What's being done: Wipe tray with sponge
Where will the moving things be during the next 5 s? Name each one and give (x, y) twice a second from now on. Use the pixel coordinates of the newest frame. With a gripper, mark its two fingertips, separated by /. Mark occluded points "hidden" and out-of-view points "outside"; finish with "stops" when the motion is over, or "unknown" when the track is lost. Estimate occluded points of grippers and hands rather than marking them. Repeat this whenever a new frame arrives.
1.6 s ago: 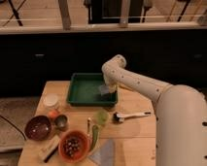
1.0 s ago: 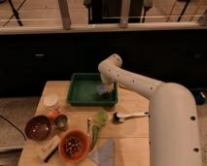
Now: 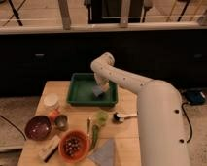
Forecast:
gray sponge: (98, 91) (96, 92) (94, 93) (94, 94) (96, 95) (102, 94) (102, 92) (95, 91) (99, 92) (101, 93) (95, 92)
robot's right gripper: (101, 88)/(100, 87) (99, 88)/(98, 87) (97, 89)/(96, 88) (97, 90)/(96, 89) (98, 92)/(97, 91) (107, 92)/(106, 91) (106, 87)/(105, 86) (96, 89)/(95, 88) (101, 93)/(100, 92) (104, 88)/(103, 87) (96, 88)/(95, 88)

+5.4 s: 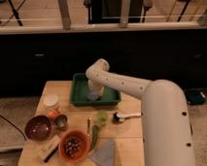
gray sponge: (93, 96) (100, 95) (97, 92) (93, 95) (101, 95) (102, 93) stops
robot's right gripper: (96, 93)/(95, 92) (103, 90)/(102, 89) (97, 87)/(96, 86) (93, 93)/(92, 92) (103, 91)/(102, 90) stops

